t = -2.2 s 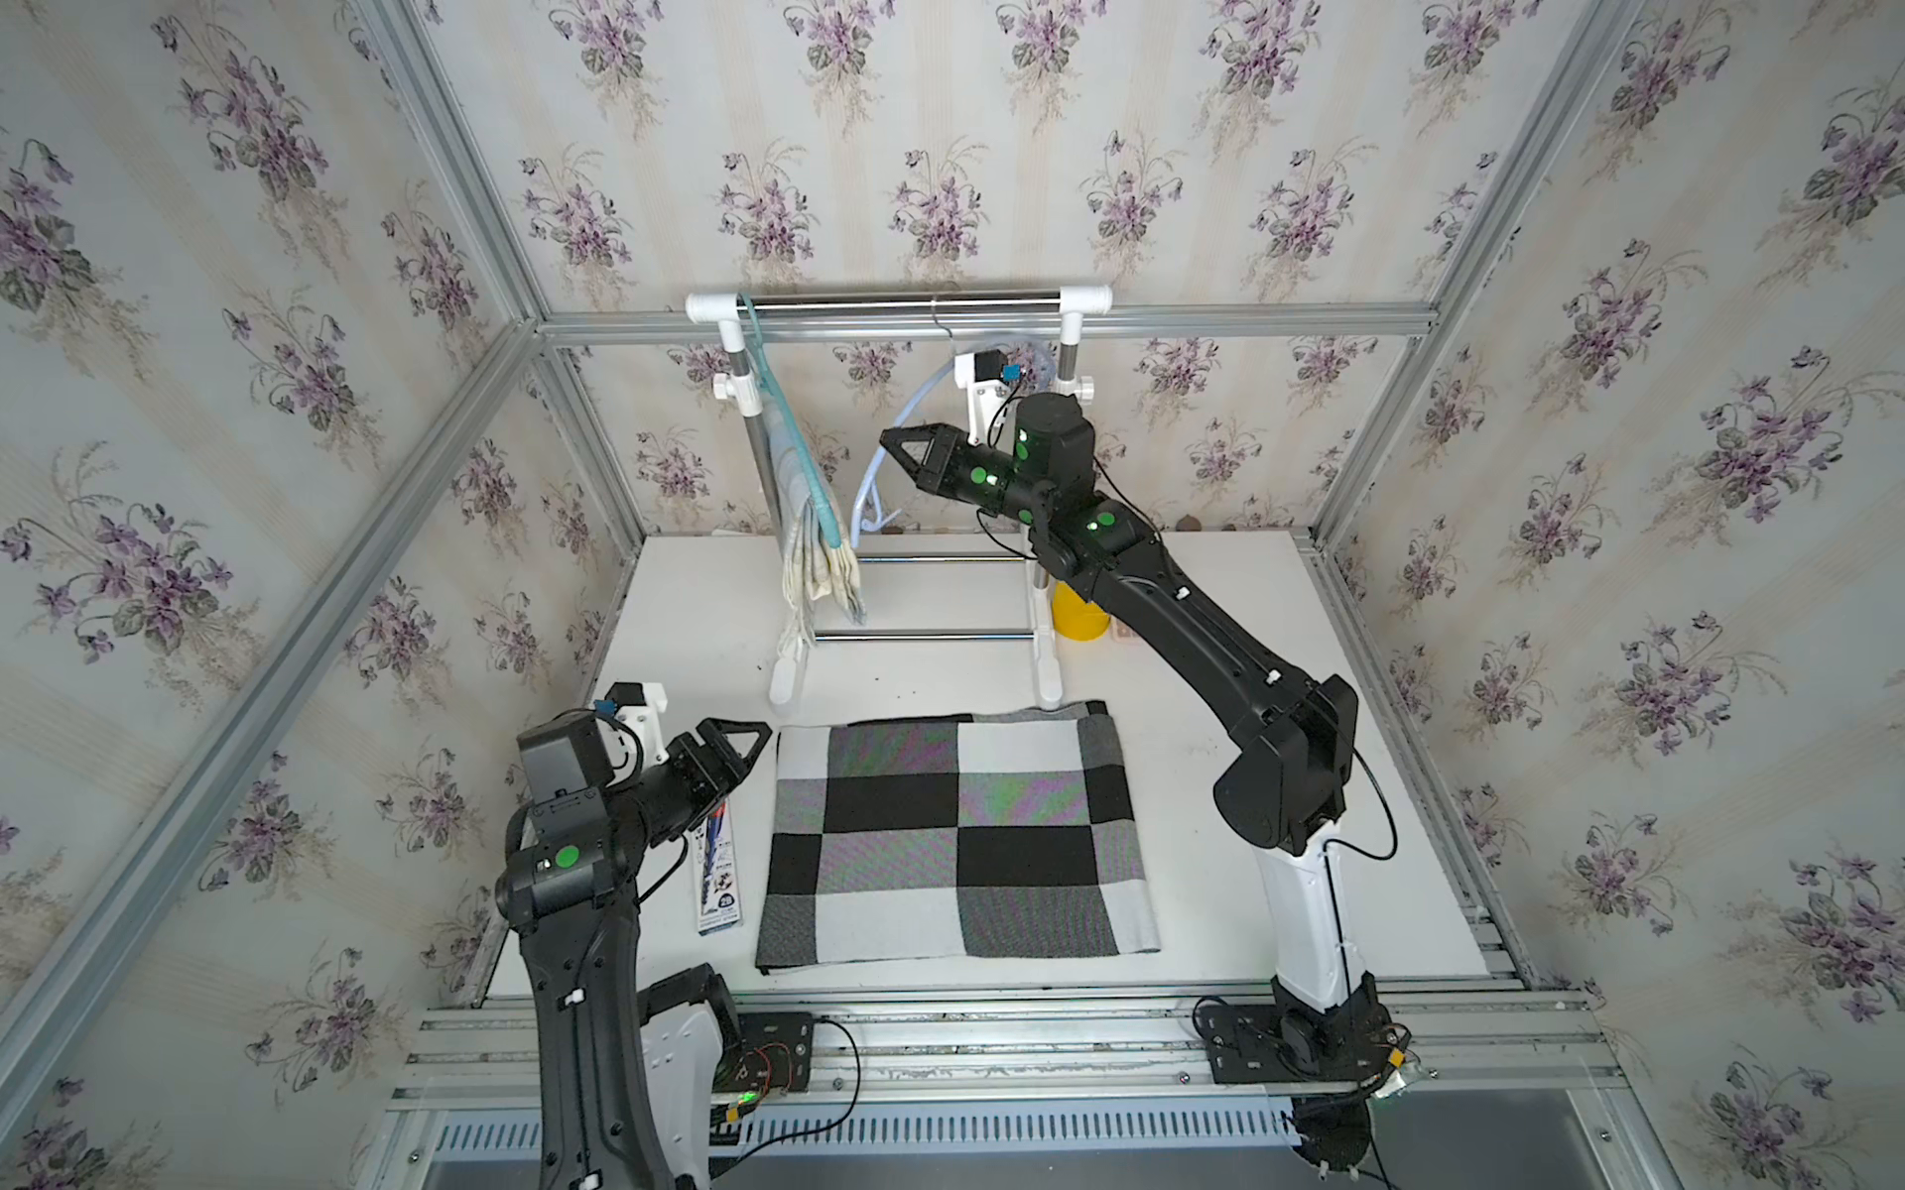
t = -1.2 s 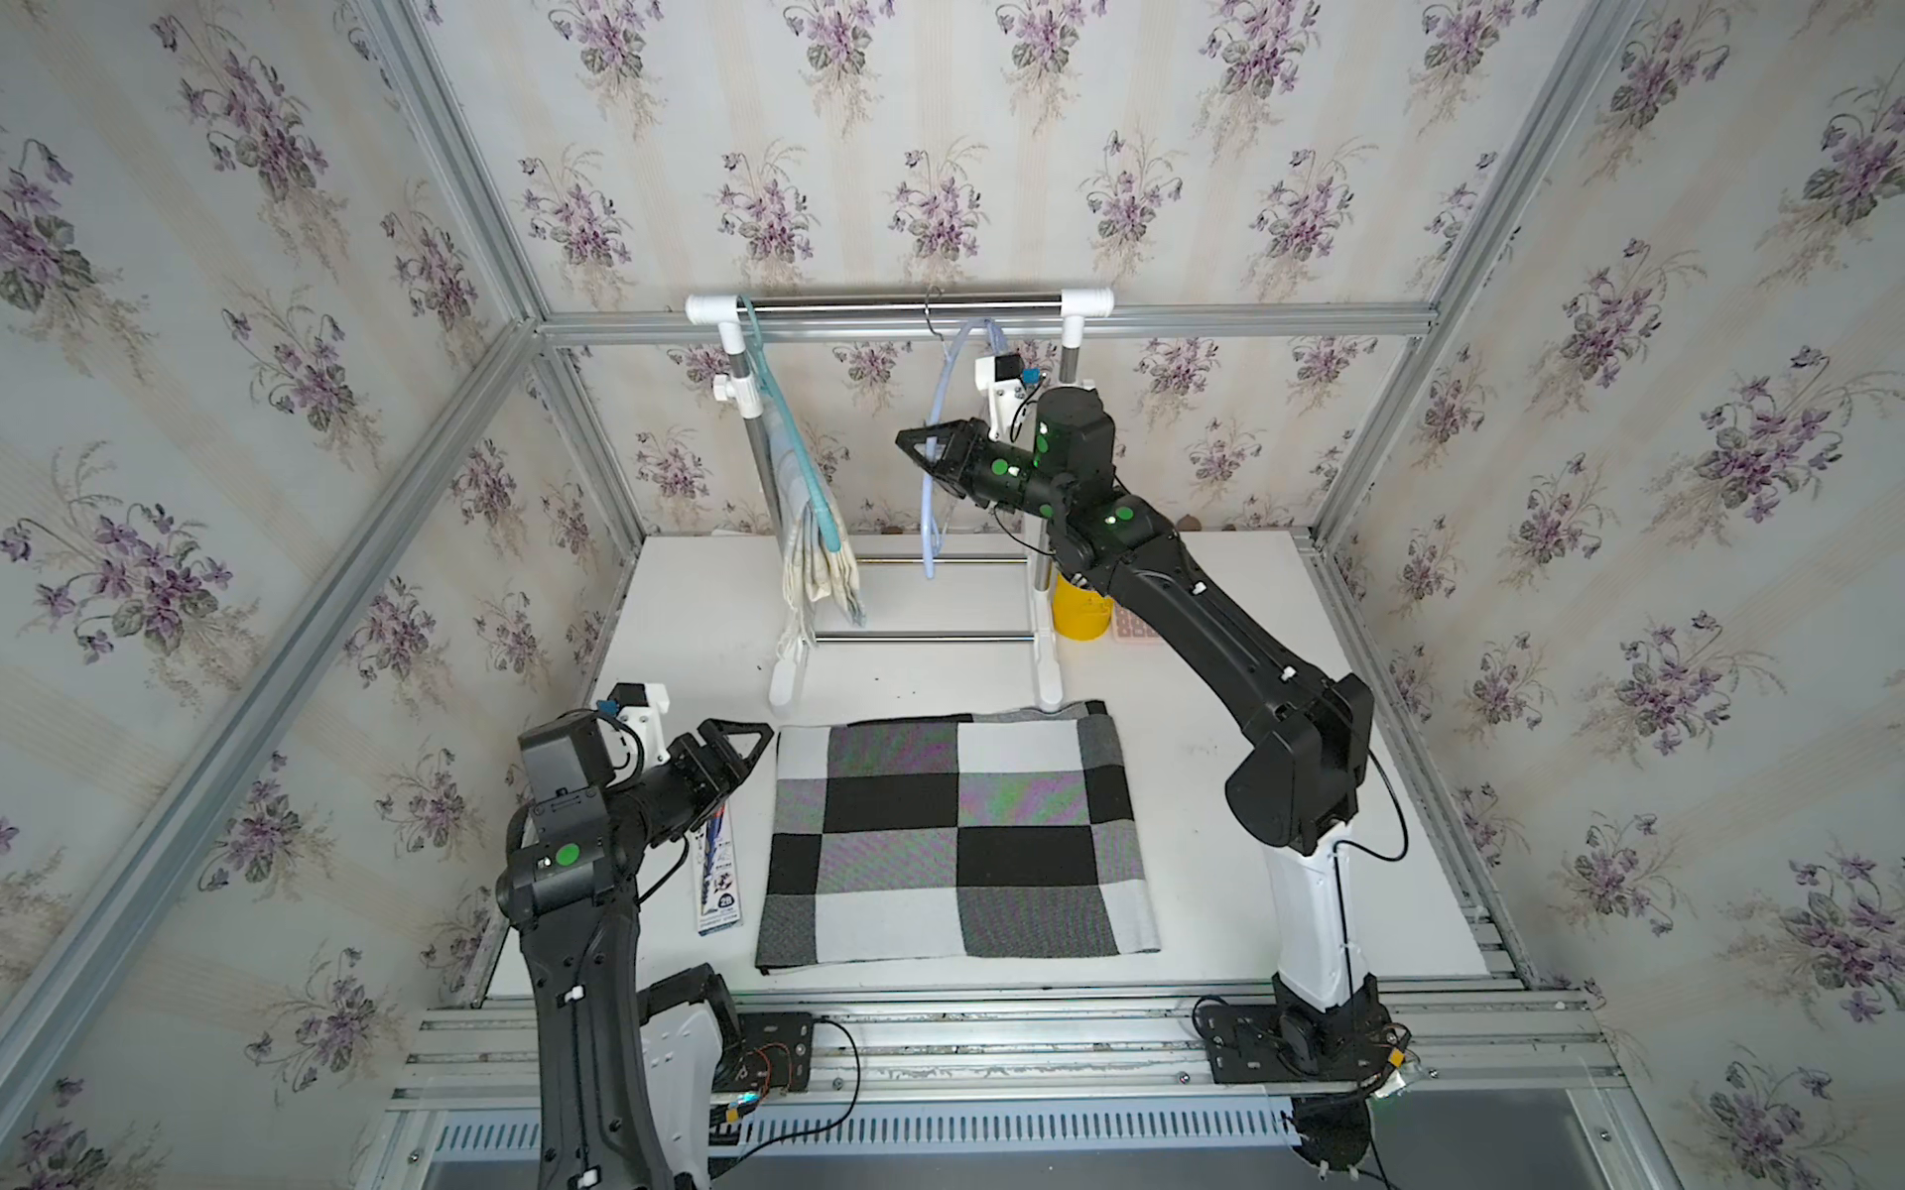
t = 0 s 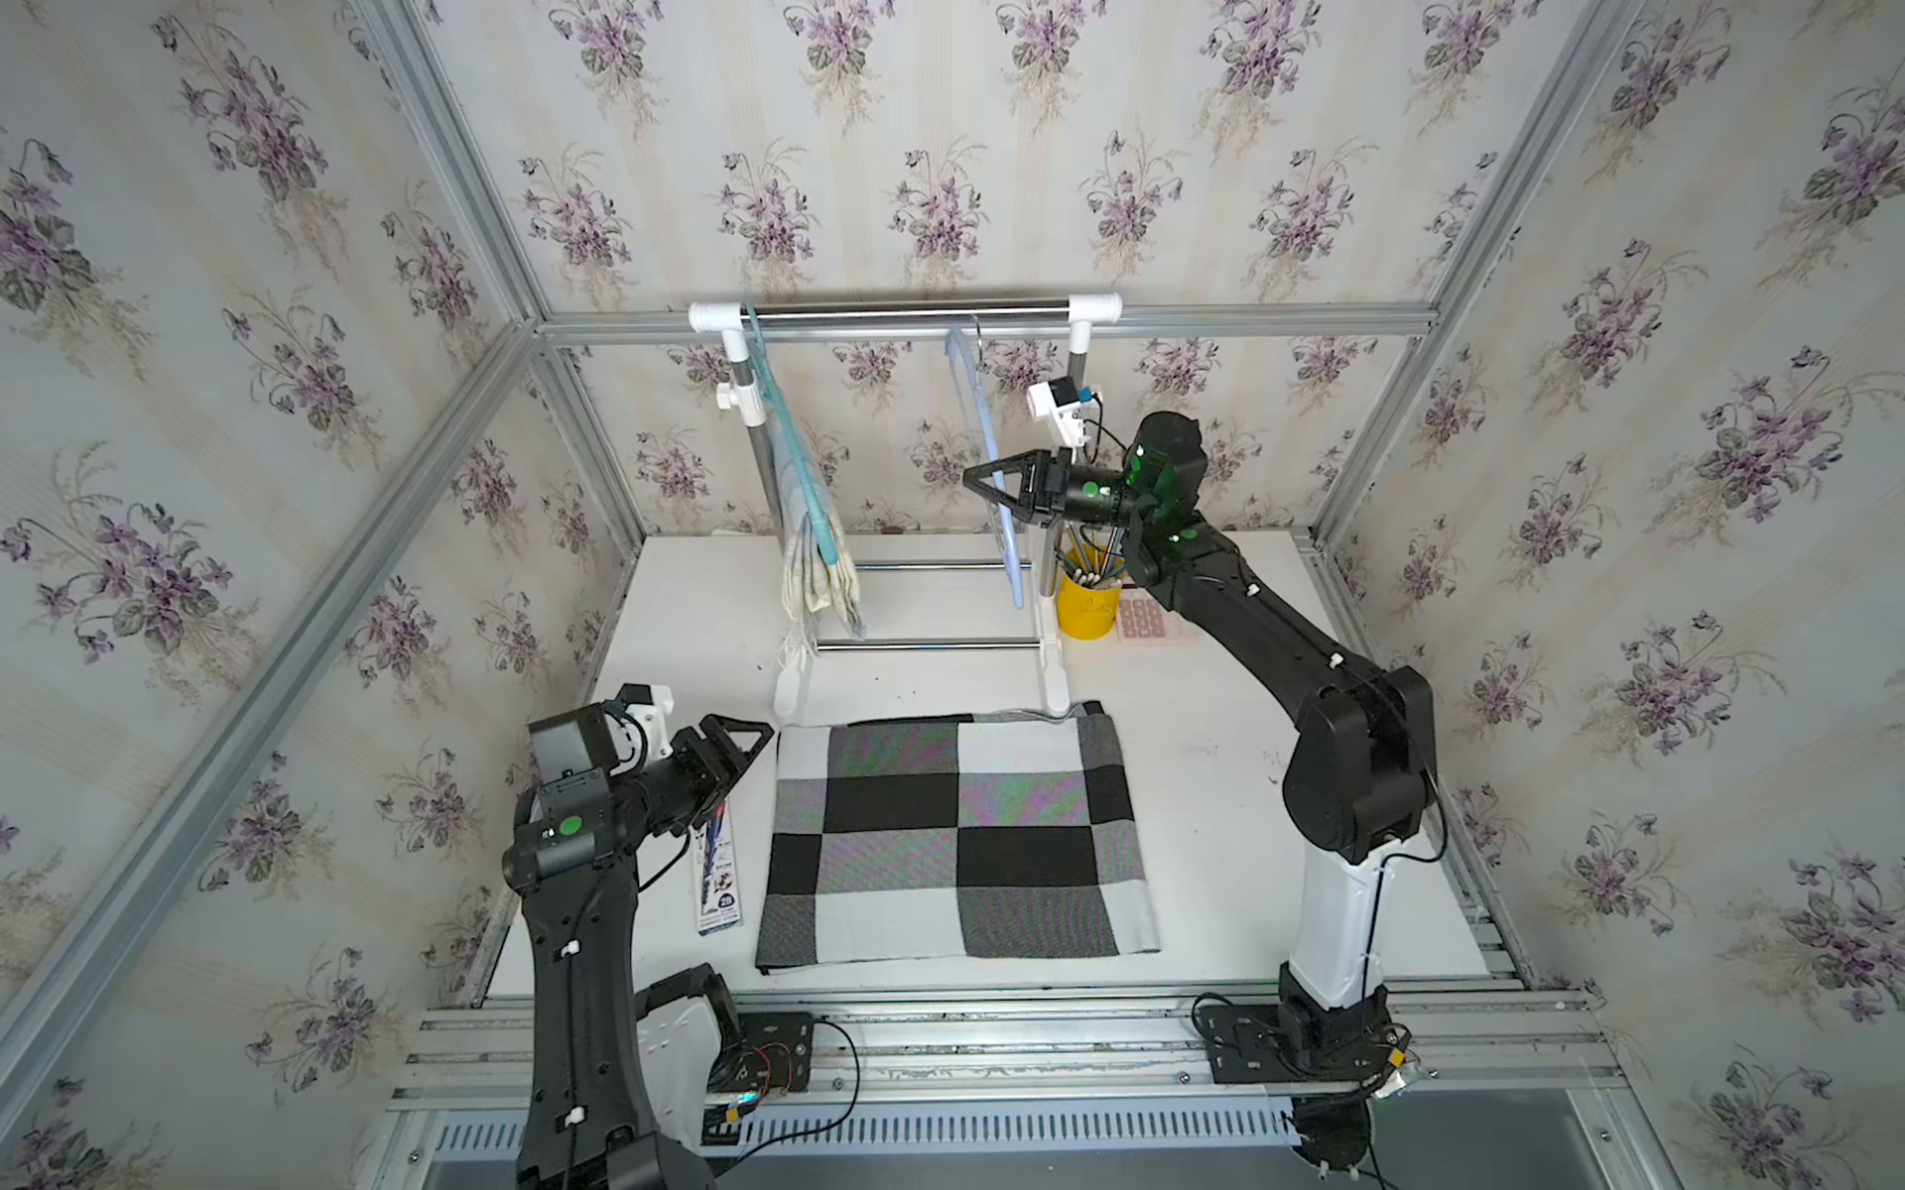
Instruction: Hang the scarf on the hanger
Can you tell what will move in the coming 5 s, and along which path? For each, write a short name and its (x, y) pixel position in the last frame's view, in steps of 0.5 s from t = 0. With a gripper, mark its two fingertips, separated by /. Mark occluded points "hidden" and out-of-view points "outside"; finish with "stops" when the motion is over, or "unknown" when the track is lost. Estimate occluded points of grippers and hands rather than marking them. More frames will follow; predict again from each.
light blue hanger: (988, 461) (1002, 512) (1032, 552) (1046, 571) (1055, 585) (1021, 714) (1000, 767) (1004, 777) (1000, 788) (993, 804) (985, 834)
robot's left gripper: (742, 767)/(770, 730) (755, 790)/(784, 754) (768, 874)/(811, 842) (798, 841)/(802, 839) (802, 839)/(807, 838) (796, 800)/(843, 785) (947, 749)/(989, 738) (957, 737)/(974, 732) (968, 735)/(972, 734) (956, 749)/(960, 748) (953, 786)/(957, 785)
robot's right gripper: (966, 474)/(966, 476) (979, 541)/(978, 541) (1015, 600)/(1015, 600) (1032, 617)/(1033, 616) (1031, 622)/(1032, 621) (993, 773)/(995, 772) (970, 827)/(973, 824) (978, 832)/(981, 830) (976, 835)/(983, 830) (1060, 754)/(1090, 749) (1092, 809)/(1119, 814)

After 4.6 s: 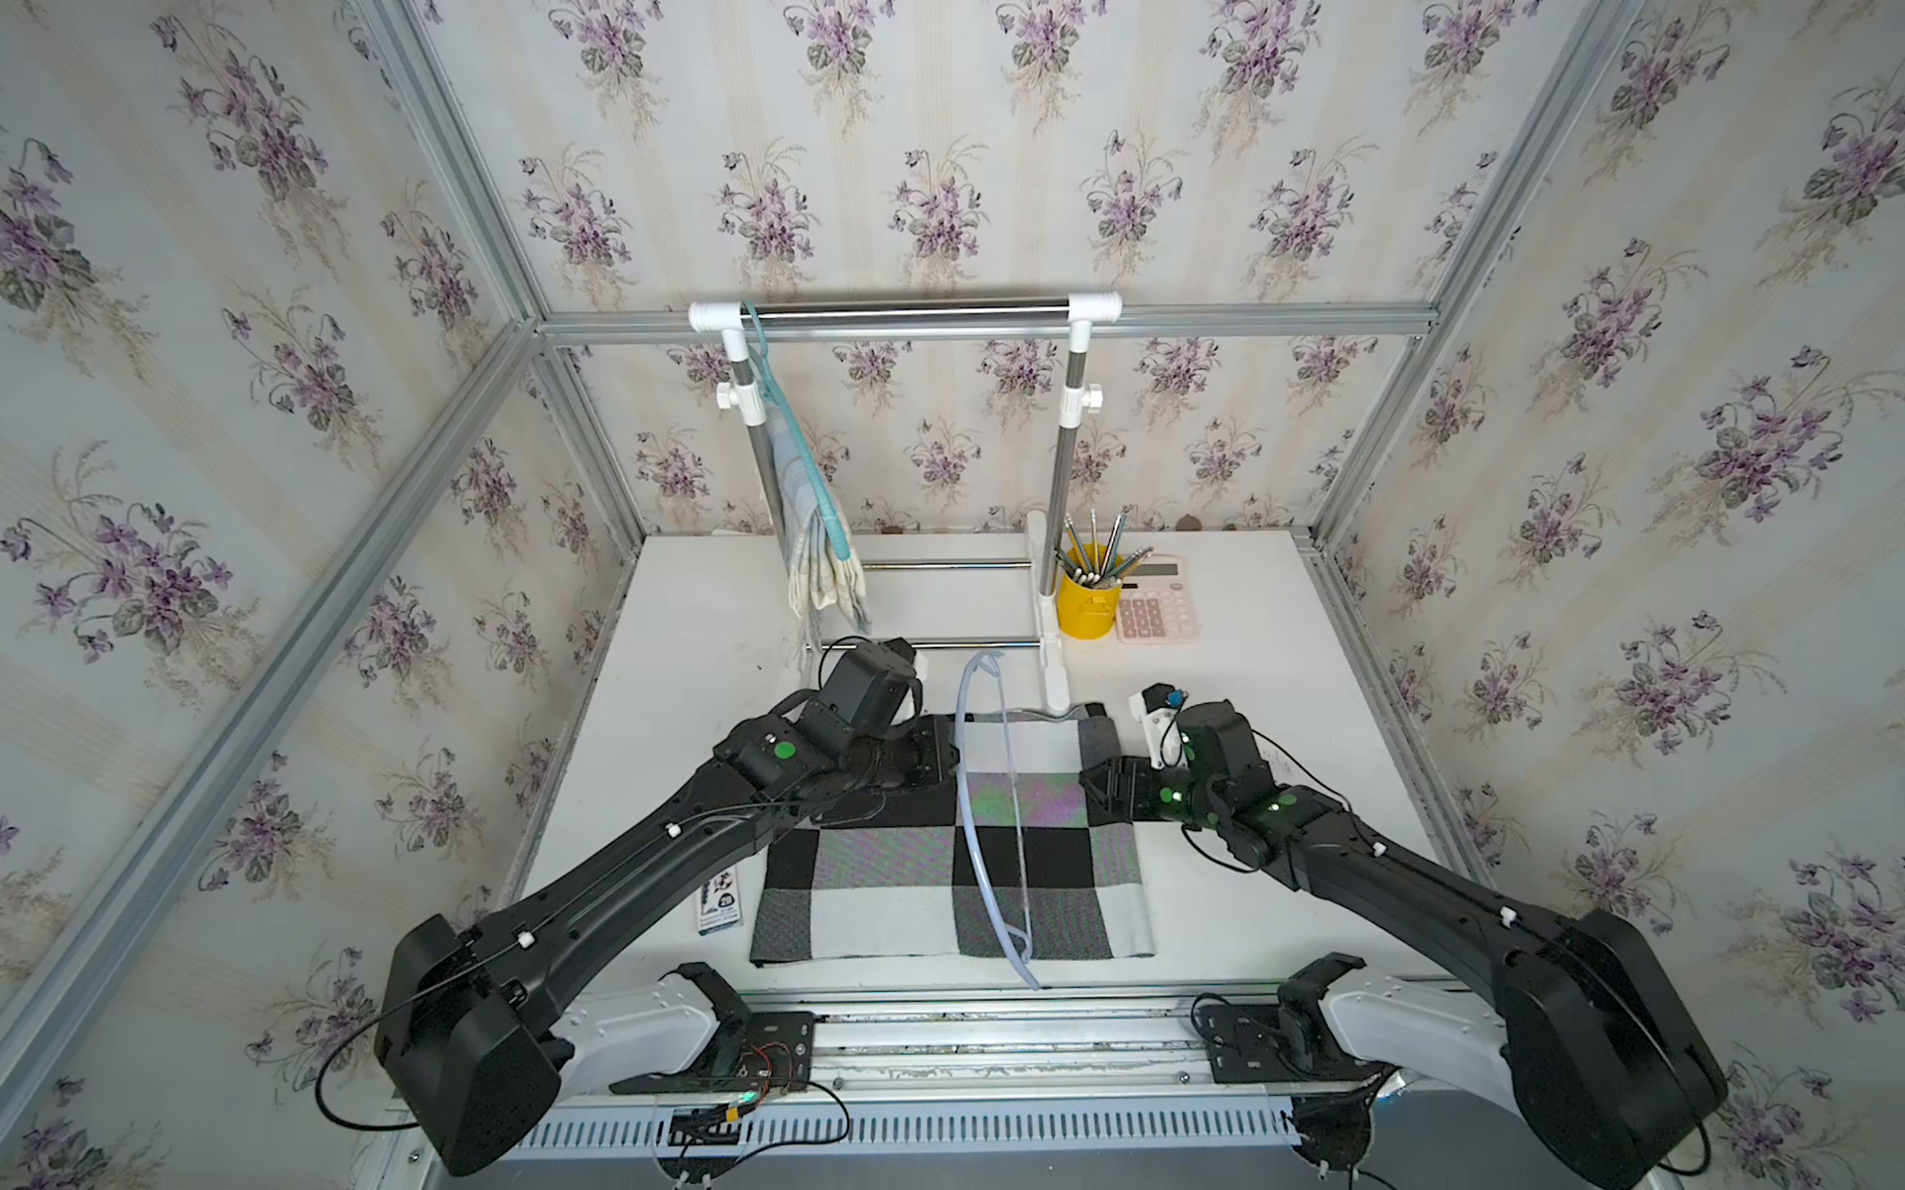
light blue hanger: (991, 812) (982, 842) (982, 842) (985, 839) (988, 839) (988, 839) (992, 839) (1016, 834) (1045, 831) (1058, 835) (1060, 839)
black, grey and white checked scarf: (952, 839) (952, 839) (918, 844) stops
robot's left gripper: (954, 757)/(958, 757) (954, 792)/(957, 791) (955, 792)/(959, 792) (960, 794)/(963, 793) (961, 793)/(964, 793) (960, 793)/(963, 793) (962, 794)/(965, 793) (1010, 803)/(1042, 800) (1050, 796)/(1089, 796) (1020, 787)/(1061, 792) (964, 805)/(1006, 804)
robot's right gripper: (1082, 776)/(1116, 778) (1095, 813)/(1103, 814) (975, 827)/(977, 828) (952, 825)/(955, 826) (959, 812)/(977, 814) (1001, 869)/(1002, 868) (998, 831)/(1004, 830) (1053, 753)/(1073, 763) (1058, 726)/(1072, 746) (1073, 747)/(1099, 763) (1087, 767)/(1106, 773)

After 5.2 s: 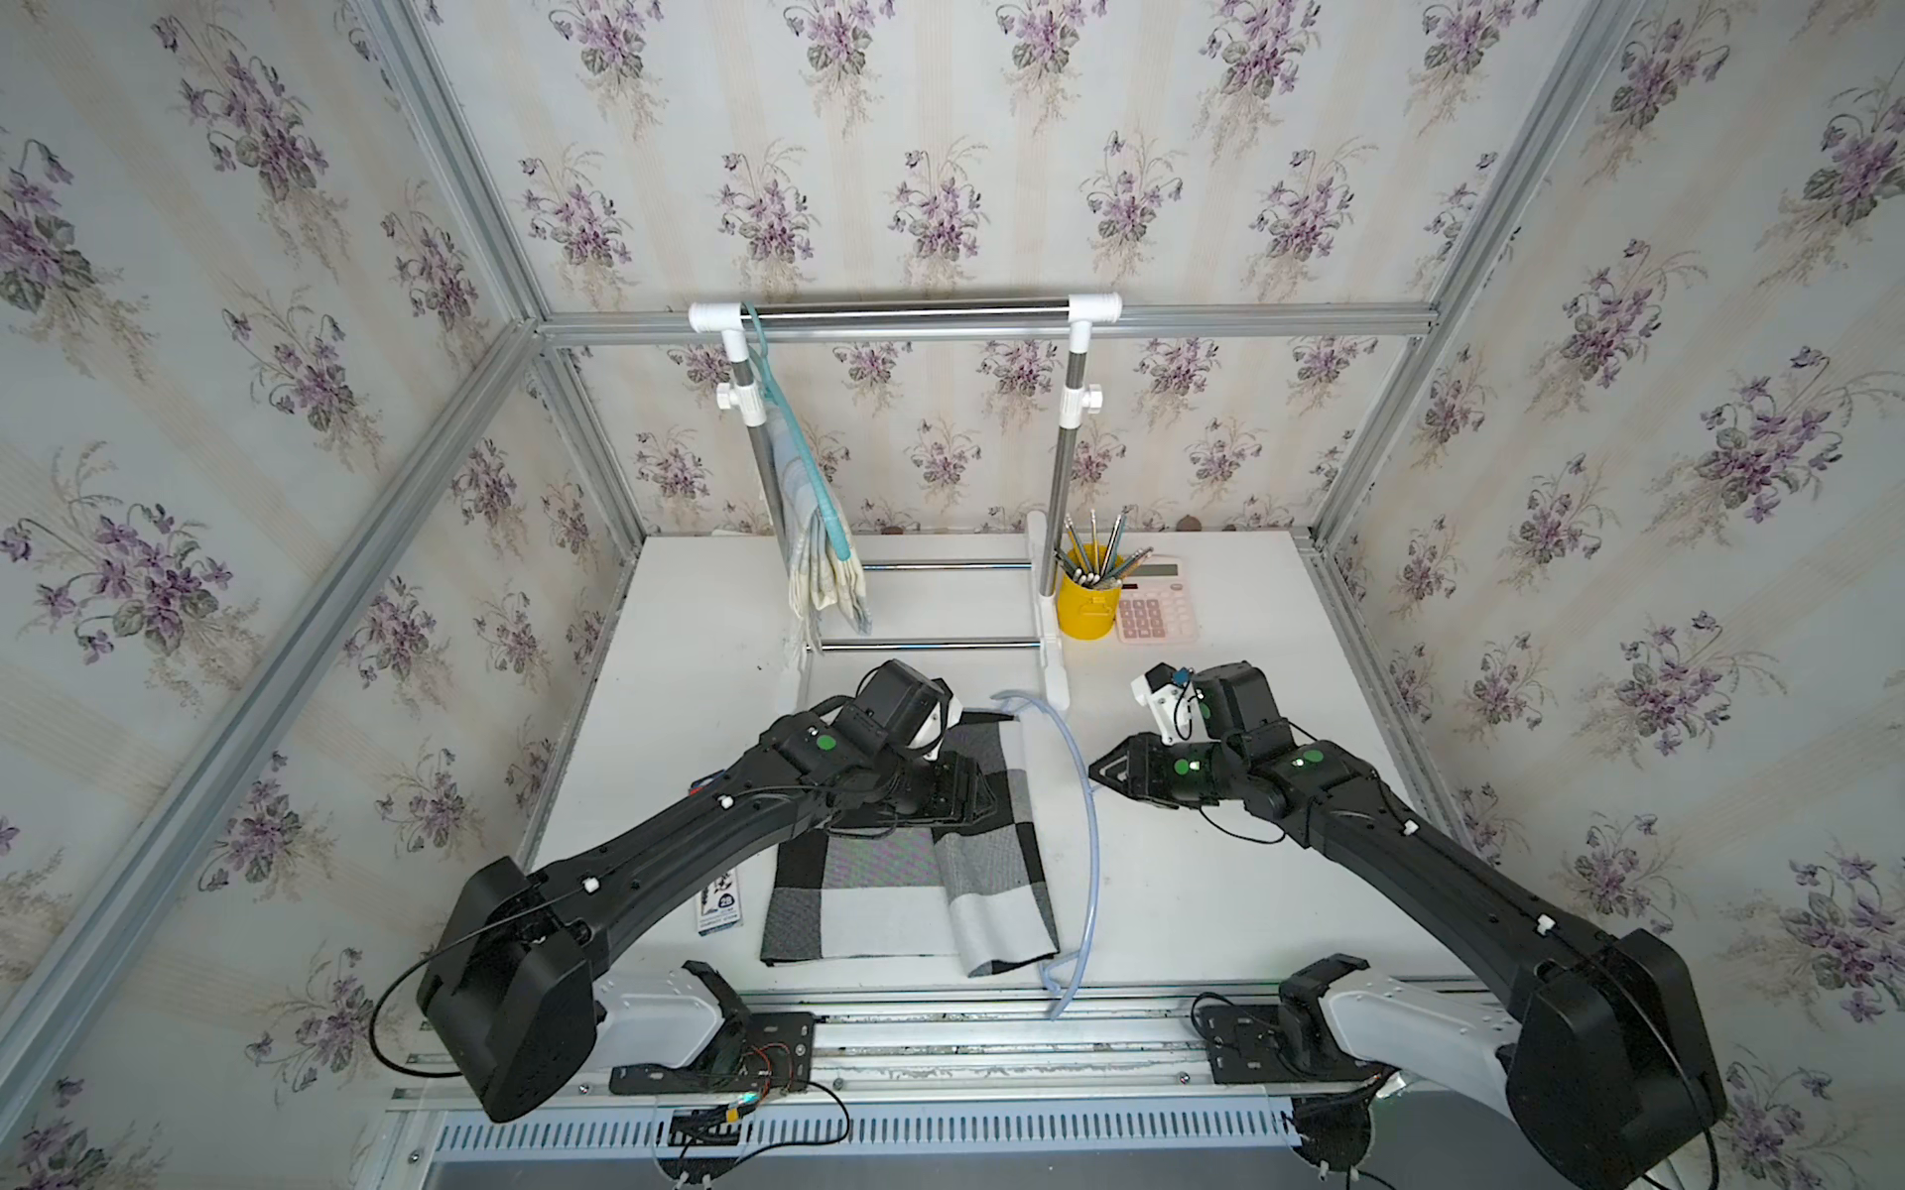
light blue hanger: (1060, 839) (1060, 839) (1060, 839) (1050, 840) (1025, 848) (1009, 853) (1001, 833) (1005, 771) (1026, 775) (1044, 745) (1061, 736)
black, grey and white checked scarf: (908, 845) (908, 845) (908, 845) (902, 842) (883, 839) (871, 841) (873, 829) (902, 790) (937, 806) (954, 785) (966, 782)
robot's left gripper: (953, 810)/(995, 808) (936, 830)/(980, 827) (935, 857)/(982, 850) (948, 827)/(952, 826) (891, 803)/(895, 802) (836, 830)/(840, 829) (826, 801)/(830, 800) (827, 789)/(831, 788) (873, 830)/(876, 828) (899, 814)/(902, 813) (899, 829)/(902, 828)
robot's right gripper: (1090, 772)/(1105, 776) (1095, 783)/(1100, 784) (1096, 784)/(1099, 784) (1086, 785)/(1089, 786) (1068, 800)/(1071, 802) (1056, 804)/(1058, 805) (1038, 795)/(1040, 796) (1049, 697)/(1051, 698) (1064, 704)/(1067, 705) (1083, 655)/(1087, 656) (1095, 641)/(1098, 642)

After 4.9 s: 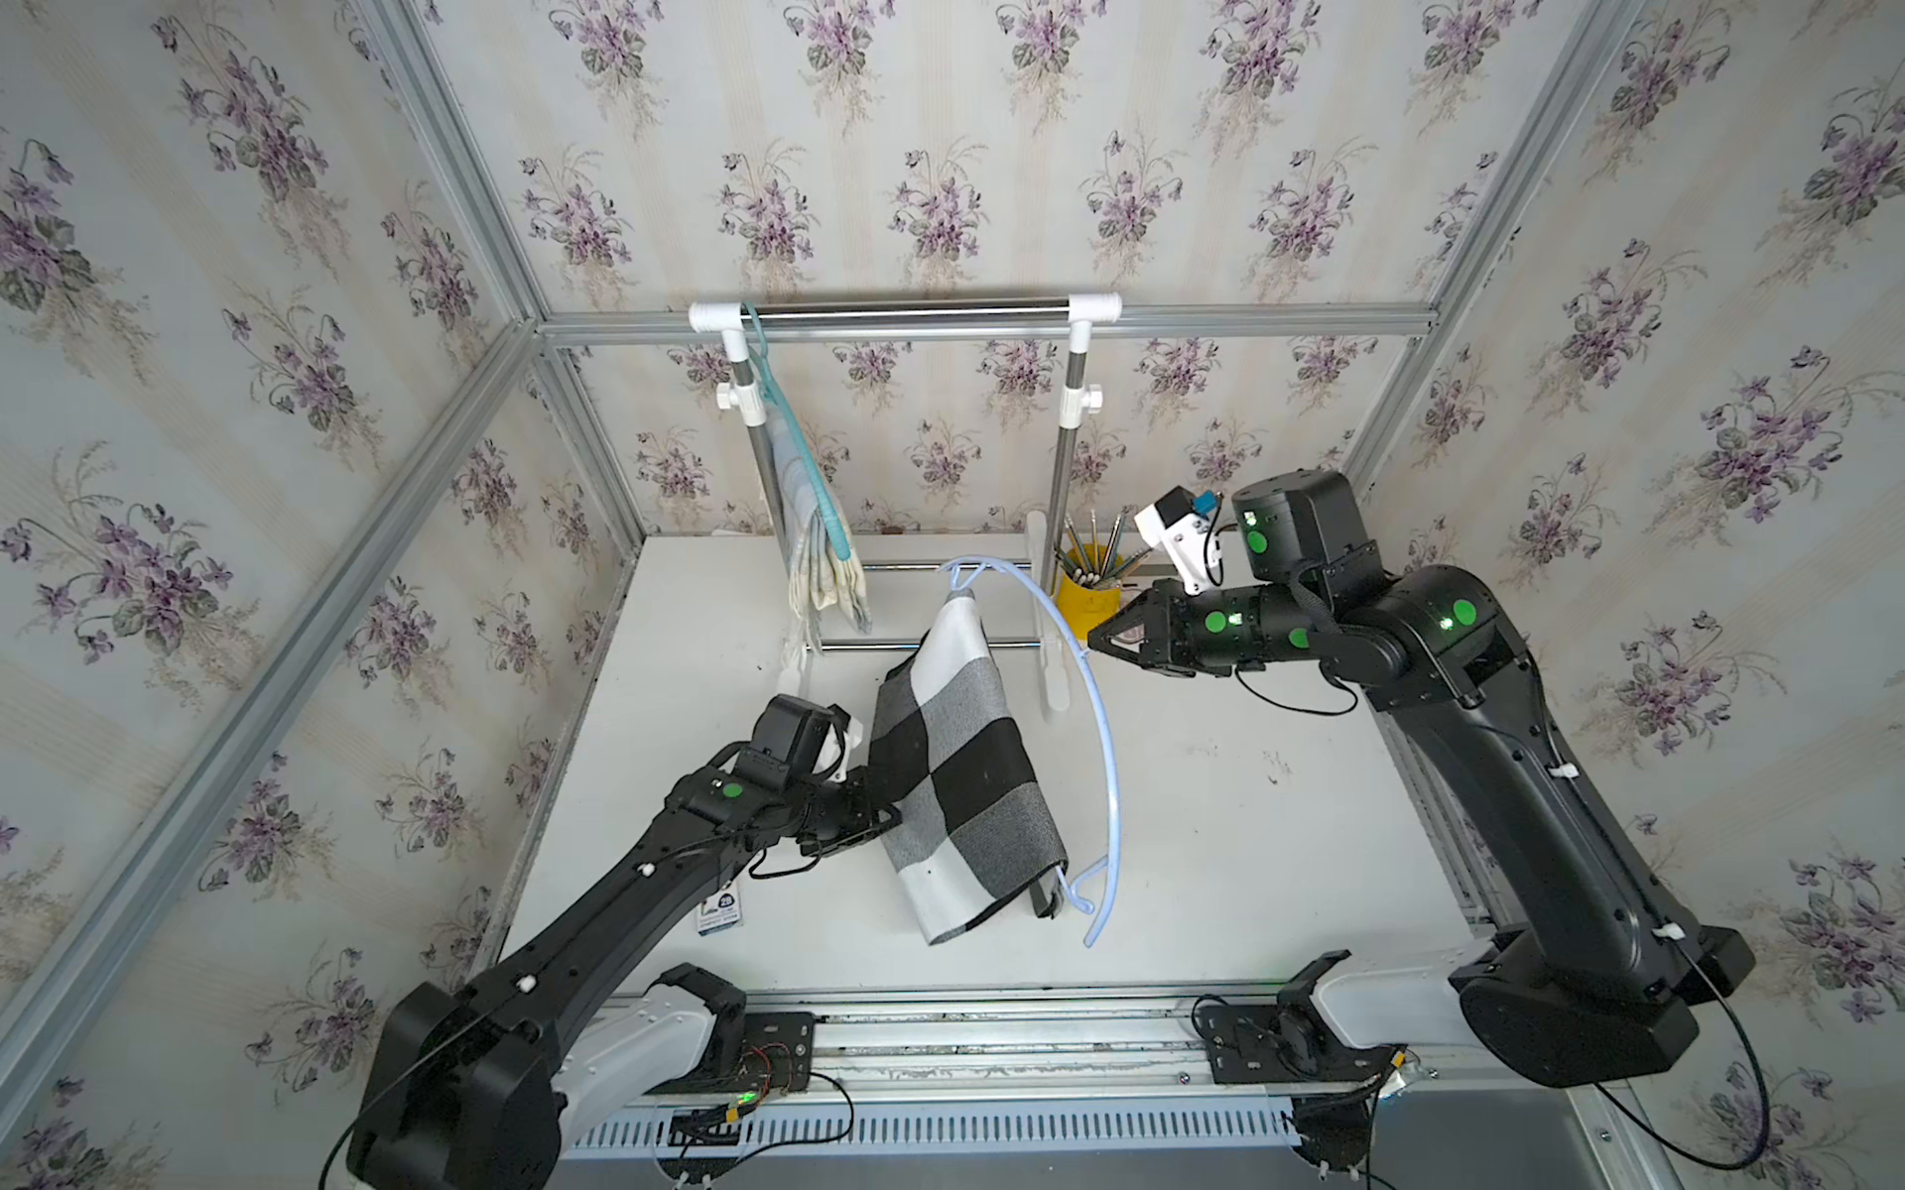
light blue hanger: (1060, 735) (1072, 744) (1075, 744) (1089, 746) (1085, 735) (1083, 730) (1073, 722) (1050, 696) (1018, 659) (987, 541) (993, 476)
black, grey and white checked scarf: (964, 779) (980, 798) (994, 803) (1011, 811) (1034, 784) (1033, 775) (1019, 763) (999, 737) (983, 713) (949, 639) (976, 577)
robot's left gripper: (895, 821)/(898, 819) (915, 840)/(918, 839) (939, 851)/(942, 850) (956, 865)/(959, 864) (892, 776)/(945, 770) (1097, 750)/(1147, 767) (1123, 769)/(1142, 775) (1116, 793)/(1123, 794) (1072, 725)/(1078, 725) (1034, 551)/(1038, 548) (1032, 446)/(1034, 441)
robot's right gripper: (1092, 637)/(1096, 638) (1092, 652)/(1095, 652) (1091, 645)/(1095, 646) (1096, 641)/(1100, 642) (1103, 640)/(1107, 641) (1091, 635)/(1094, 636) (1099, 641)/(1103, 641) (1080, 626)/(1109, 631) (1165, 600)/(1234, 576) (1198, 610)/(1273, 589) (1187, 618)/(1261, 594)

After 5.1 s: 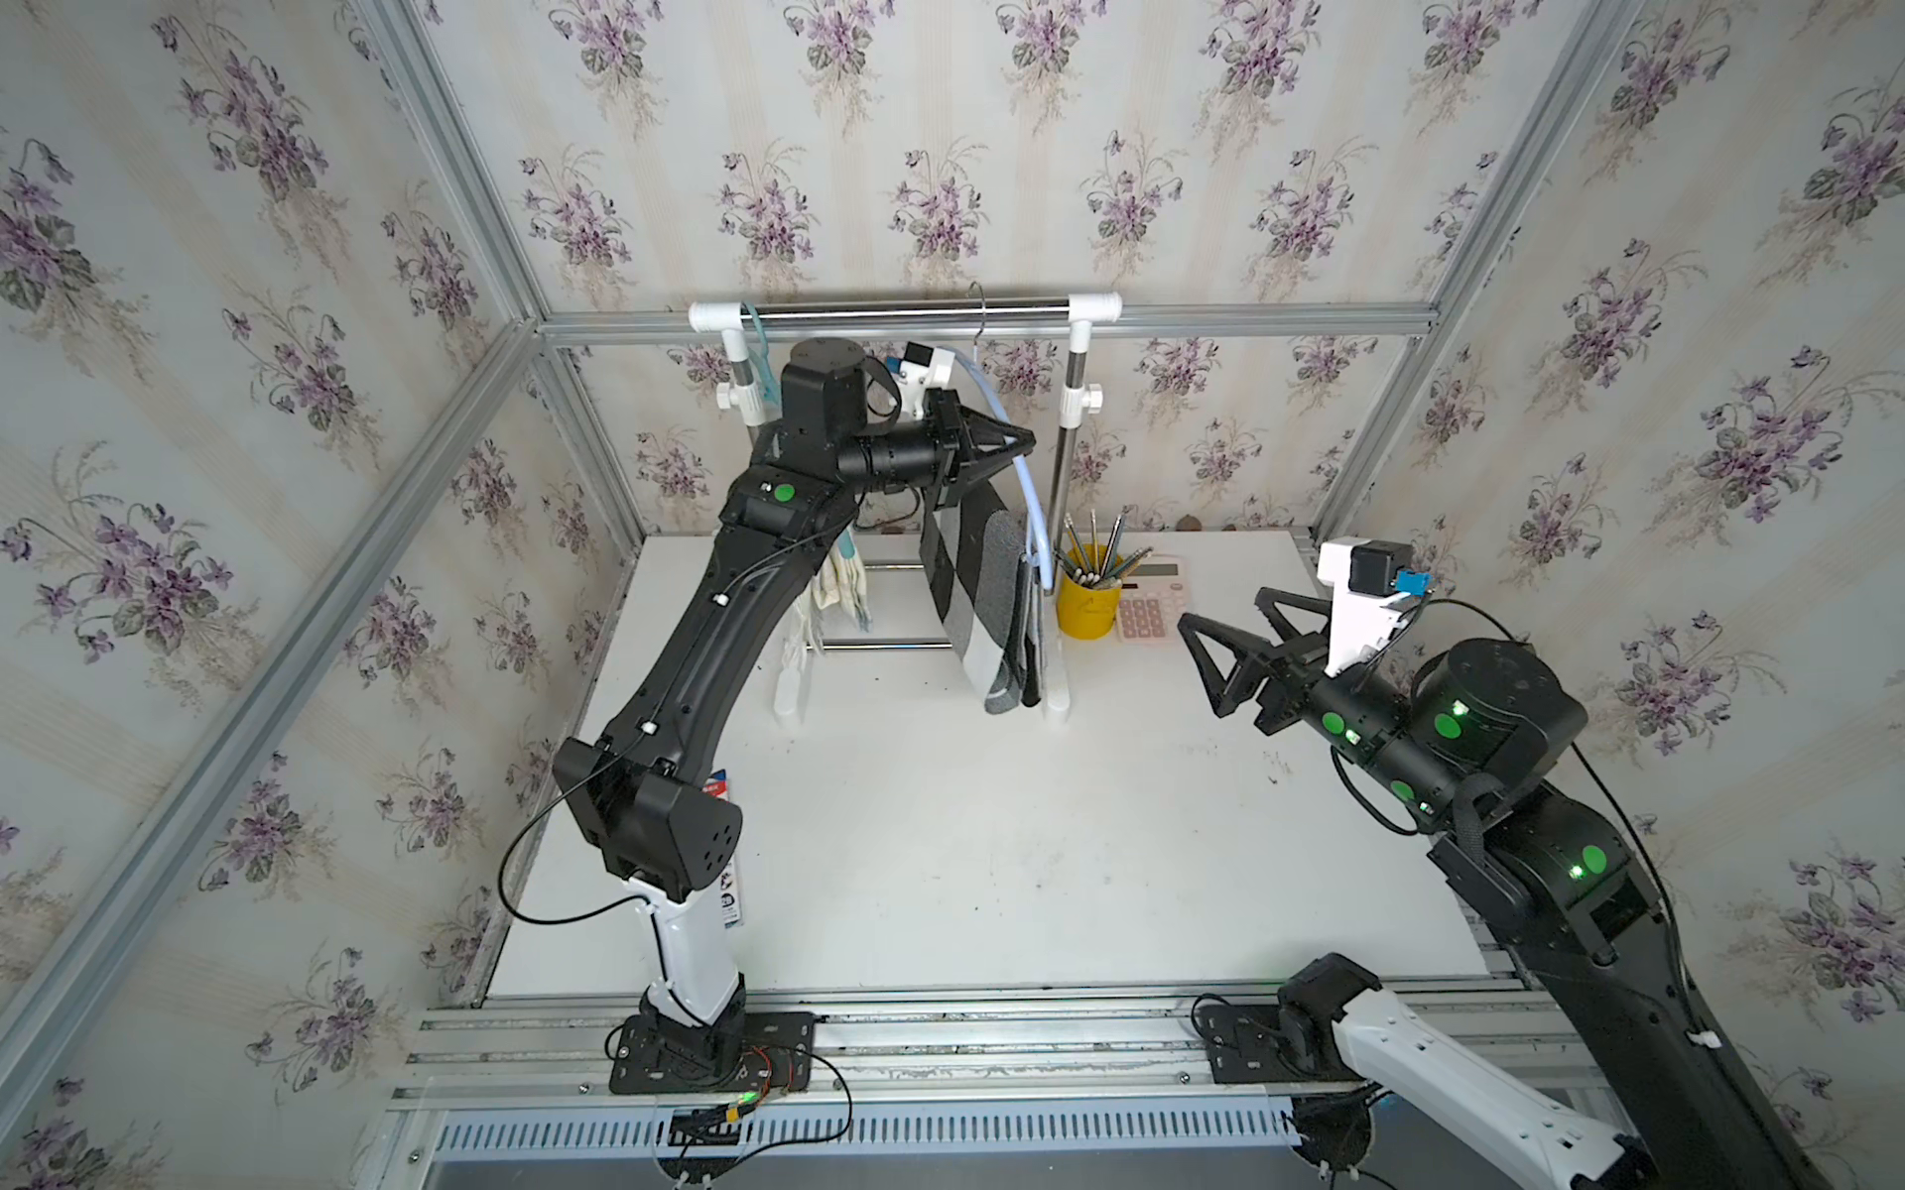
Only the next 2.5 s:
light blue hanger: (994, 467) (956, 442) (943, 451) (938, 461) (930, 461) (923, 461)
black, grey and white checked scarf: (979, 568) (950, 545) (939, 537) stops
robot's left gripper: (1028, 439)/(1030, 434) (988, 429)/(990, 424) (892, 571)/(941, 546) (702, 743)/(779, 734) (703, 693)/(769, 687) (727, 689)/(795, 692)
robot's right gripper: (1183, 618)/(1256, 594) (1164, 621)/(1231, 599) (1137, 669)/(1211, 660) (1213, 696)/(1290, 710) (1224, 686)/(1292, 697) (1229, 675)/(1304, 690)

